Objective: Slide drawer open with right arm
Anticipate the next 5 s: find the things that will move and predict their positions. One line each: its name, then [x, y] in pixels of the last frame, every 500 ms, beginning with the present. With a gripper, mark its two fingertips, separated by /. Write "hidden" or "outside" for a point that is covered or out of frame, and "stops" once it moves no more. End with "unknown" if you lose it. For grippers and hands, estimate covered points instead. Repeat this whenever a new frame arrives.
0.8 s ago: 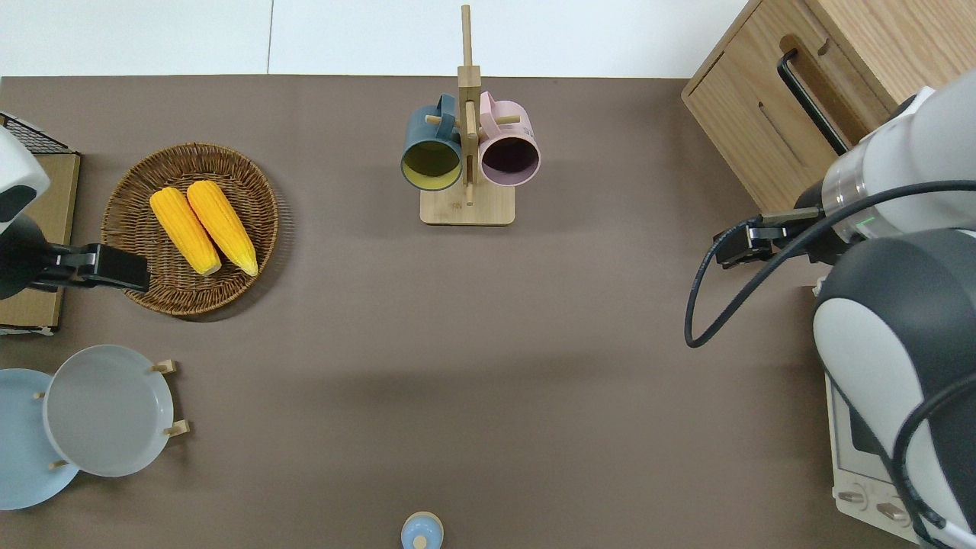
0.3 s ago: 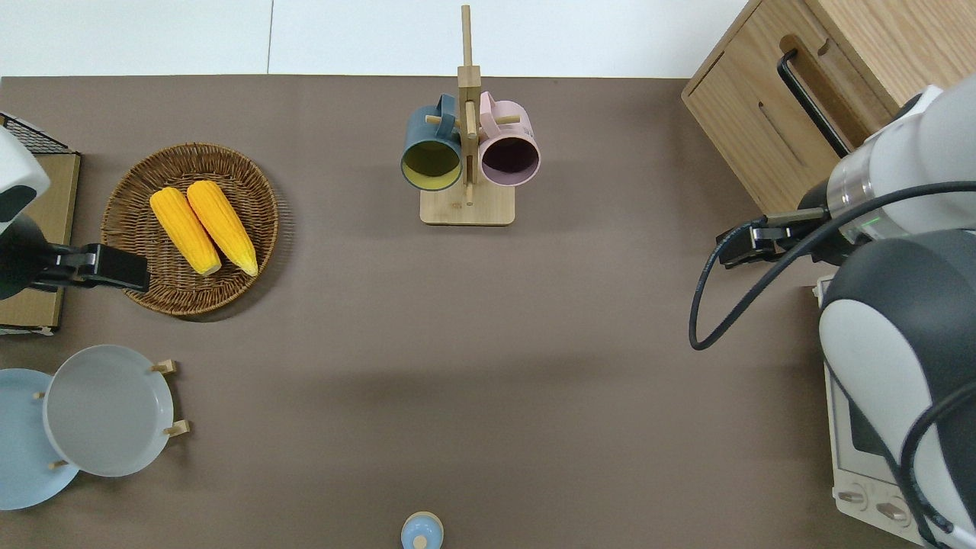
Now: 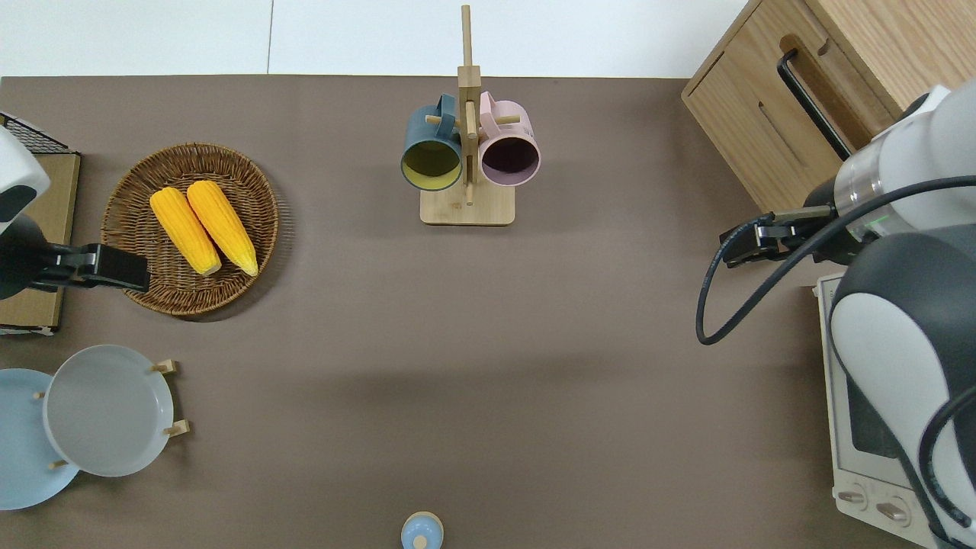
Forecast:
wooden drawer with black handle: [906, 61] [906, 61] [906, 61] [906, 61] [906, 61] [906, 61] [906, 61] [906, 61] [903, 63] [868, 83] [814, 114]
robot's right gripper: [812, 256]/[734, 260] [849, 245]/[768, 250] [878, 191]/[787, 218] [865, 120]/[786, 167] [846, 89]/[787, 137] [828, 88]/[783, 126] [855, 76]/[809, 111] [829, 87]/[813, 100] [822, 93]/[814, 99] [783, 115]/[776, 121] [717, 155]/[711, 160]

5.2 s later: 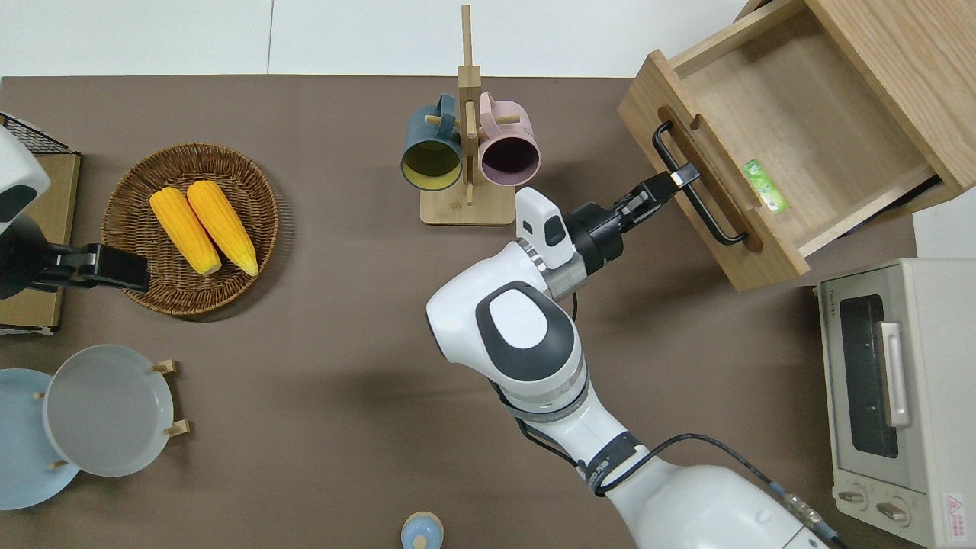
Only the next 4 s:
wooden drawer with black handle: [793, 127] [760, 147] stops
robot's right gripper: [692, 170]/[687, 174] [656, 192]/[652, 196] [655, 192]/[649, 198] [652, 189]/[630, 211] [633, 218]/[599, 240] [638, 250]/[577, 268] [708, 258]/[624, 270] [779, 247]/[693, 250] [840, 236]/[759, 239]

